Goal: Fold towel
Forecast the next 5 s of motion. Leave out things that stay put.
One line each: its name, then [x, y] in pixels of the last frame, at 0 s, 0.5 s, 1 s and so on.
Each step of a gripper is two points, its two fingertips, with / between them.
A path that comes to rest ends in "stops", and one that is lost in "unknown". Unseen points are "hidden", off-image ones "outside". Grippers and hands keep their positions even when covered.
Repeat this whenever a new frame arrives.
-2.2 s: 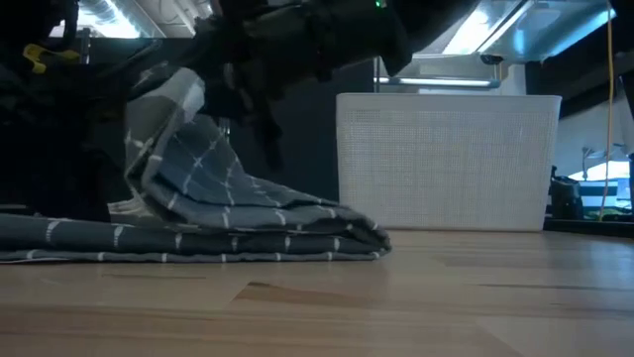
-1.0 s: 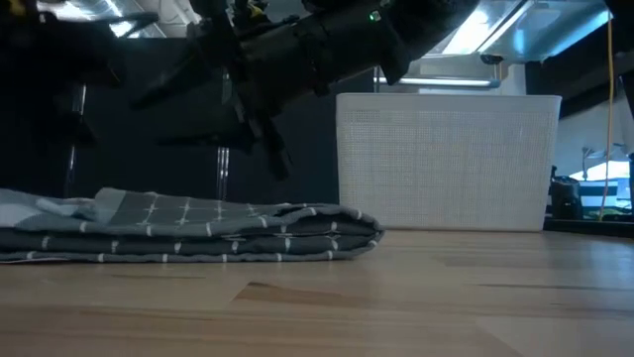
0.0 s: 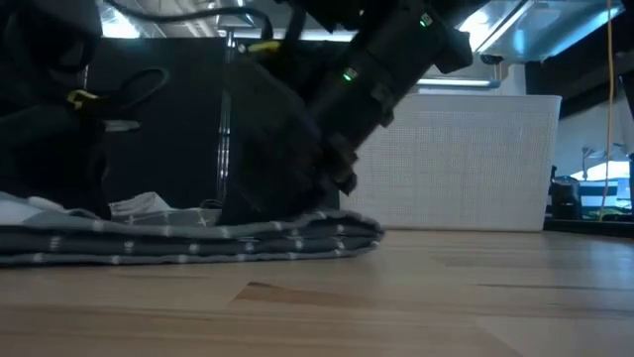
grey checked towel: [173, 234] [312, 248] [319, 248] [297, 239] [304, 233] [312, 232] stops
dark grey towel: [266, 215] [266, 215] [266, 215] [266, 215] [266, 215] [266, 215] [266, 215] [266, 215] [266, 213] [268, 203] [270, 193]
left gripper: [109, 226]/[97, 224] [111, 201]/[101, 200] [172, 185]/[162, 186] [154, 223]/[171, 213] [172, 210]/[188, 198] [210, 163]/[218, 154] [220, 194]/[233, 190] [208, 218]/[236, 211] [217, 217]/[239, 210] [231, 199]/[243, 193] [246, 182]/[248, 175]
right gripper: [218, 226]/[234, 226] [367, 233]/[378, 232] [388, 227]/[398, 225] [388, 221]/[405, 228] [375, 194]/[391, 203] [400, 148]/[412, 163] [415, 158]/[422, 178] [407, 156]/[413, 178] stops

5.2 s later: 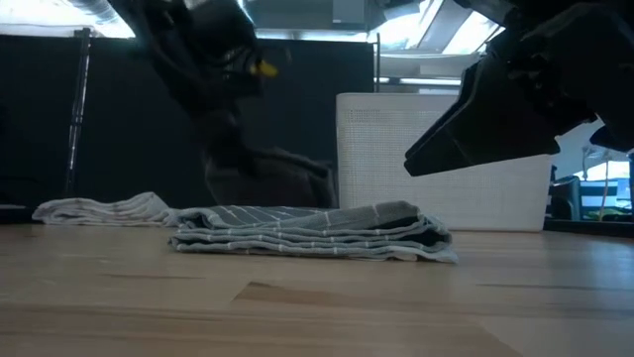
grey checked towel: [312, 232] [312, 232] [294, 239] [279, 245] [271, 245] [268, 245] [266, 247] [266, 249] [266, 249] [335, 248] [347, 254]
dark grey towel: [270, 188] [291, 165] [308, 140] [333, 113] [315, 115] [304, 119] [269, 173] [243, 213] [243, 213] [253, 216] [272, 212]
left gripper: [252, 175]/[250, 169] [270, 133]/[268, 127] [272, 100]/[270, 92] [284, 50]/[281, 44] [270, 61]/[267, 54] [267, 71]/[263, 62] [244, 110]/[247, 102] [197, 156]/[210, 149] [124, 198]/[149, 193] [139, 213]/[163, 203] [161, 227]/[180, 214]
right gripper: [405, 156]/[412, 176] [406, 156]/[412, 176] [404, 167]/[410, 185] [422, 192]/[429, 209] [444, 201]/[470, 221] [467, 181]/[501, 197] [448, 156]/[475, 171] [427, 162]/[445, 176] [416, 213]/[428, 224] [436, 218]/[451, 224] [461, 224]/[481, 232]

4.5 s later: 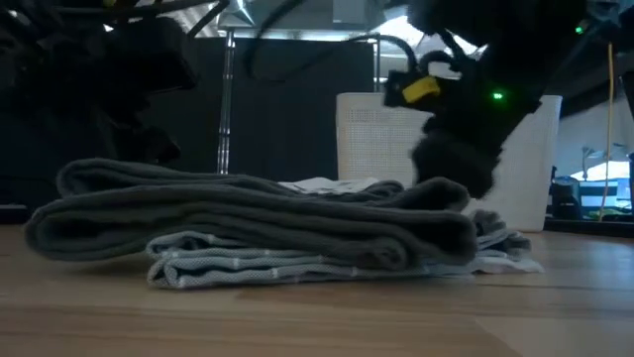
grey checked towel: [335, 248] [347, 254] [359, 257] [351, 258] [347, 259] [345, 259] [336, 254] [327, 249] [335, 247] [355, 248] [356, 249]
dark grey towel: [253, 216] [272, 212] [301, 201] [281, 204] [267, 205] [260, 203] [261, 203] [262, 202] [265, 200] stops
left gripper: [139, 213]/[163, 203] [161, 227]/[180, 214] [191, 223]/[205, 210] [160, 196]/[178, 186] [173, 198]/[193, 189] [203, 203]/[223, 196] [221, 187]/[232, 181] [239, 171]/[240, 166] [246, 153]/[243, 147] [242, 138]/[240, 131] [241, 134]/[239, 127]
right gripper: [436, 218]/[451, 224] [461, 224]/[481, 232] [480, 228]/[505, 238] [488, 222]/[517, 236] [476, 213]/[504, 230] [458, 203]/[483, 222] [456, 210]/[484, 229] [455, 216]/[485, 236] [473, 209]/[503, 222] [445, 146]/[465, 152] [352, 95]/[362, 101]

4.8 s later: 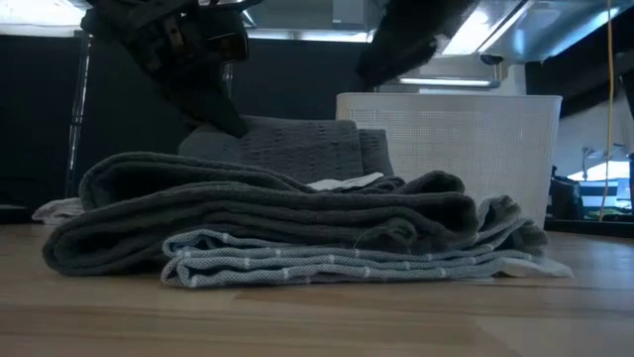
grey checked towel: [355, 248] [357, 251] [359, 252] [362, 252] [369, 252] [369, 252] [369, 252] hidden hidden [353, 250] [328, 244]
dark grey towel: [267, 197] [265, 198] [271, 183] [284, 136] [297, 74] [361, 88] [363, 110] [394, 141] [397, 178] [355, 196] [329, 206]
left gripper: [244, 136]/[242, 129] [237, 132]/[235, 125] [245, 89]/[242, 82] outside outside outside outside outside [270, 61]/[266, 56] [267, 96]/[265, 88] [244, 139]/[245, 132]
right gripper: [359, 75]/[369, 87] [343, 124]/[353, 123] [346, 114]/[355, 107] outside outside outside outside outside outside [363, 85]/[372, 80] [341, 156]/[350, 153]

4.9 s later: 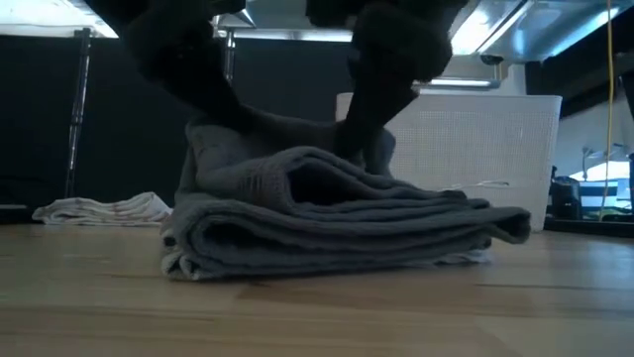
grey checked towel: [329, 244] [326, 243] [323, 243] [305, 242] [305, 242] [297, 241] [293, 241] [385, 240] [509, 239] [530, 239] [530, 239]
dark grey towel: [329, 205] [330, 210] [332, 215] [315, 215] [315, 215] [305, 216] [301, 216] [403, 220] [528, 221] [547, 220] [547, 220]
left gripper: [250, 133]/[249, 125] [221, 166]/[231, 159] [193, 198]/[213, 193] [190, 186]/[206, 180] [277, 174]/[289, 167] [273, 112]/[283, 104] [210, 157]/[225, 149] [248, 206]/[264, 201] [315, 182]/[324, 178] [183, 173]/[190, 169] [134, 204]/[140, 196]
right gripper: [342, 157]/[352, 152] [335, 156]/[344, 156] [329, 155]/[336, 160] [334, 146]/[340, 151] [332, 193]/[352, 198] [311, 190]/[330, 195] [314, 193]/[332, 199] [399, 205]/[418, 210] [506, 201]/[526, 206] [420, 124]/[434, 139] [403, 153]/[413, 167]

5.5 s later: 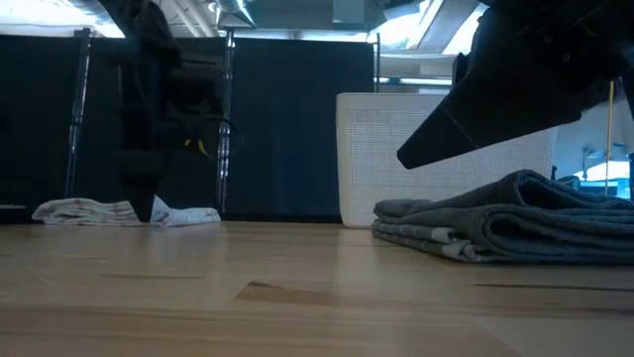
grey checked towel: [530, 239] [530, 239] [530, 239] [530, 239] [510, 240] [450, 245] [418, 244] [403, 244] [381, 243] [373, 242] [367, 242]
dark grey towel: [547, 220] [547, 220] [547, 220] [547, 220] [525, 223] [464, 224] [434, 221] [416, 220] [390, 219] [381, 218] [375, 218]
white towel with red checks: [128, 211] [130, 212] [136, 206] [147, 196] [180, 182] [230, 157] [252, 132] [275, 120] [310, 103] [321, 111] [347, 121]
left gripper: [145, 222]/[146, 208] [162, 227]/[162, 216] [173, 206]/[172, 195] [185, 180]/[182, 171] [214, 144]/[210, 136] [256, 95]/[248, 89] [278, 59]/[269, 53] [309, 48]/[299, 42] [342, 27]/[332, 22] [358, 35]/[348, 30] [407, 42]/[396, 36]
right gripper: [397, 154]/[407, 169] [397, 154]/[407, 169] [467, 110]/[475, 123] [516, 106]/[523, 113] [510, 206]/[530, 211] [437, 197]/[456, 203] [399, 177]/[413, 189] [480, 194]/[499, 209] [511, 202]/[530, 217] [503, 197]/[519, 212] [498, 193]/[515, 208]

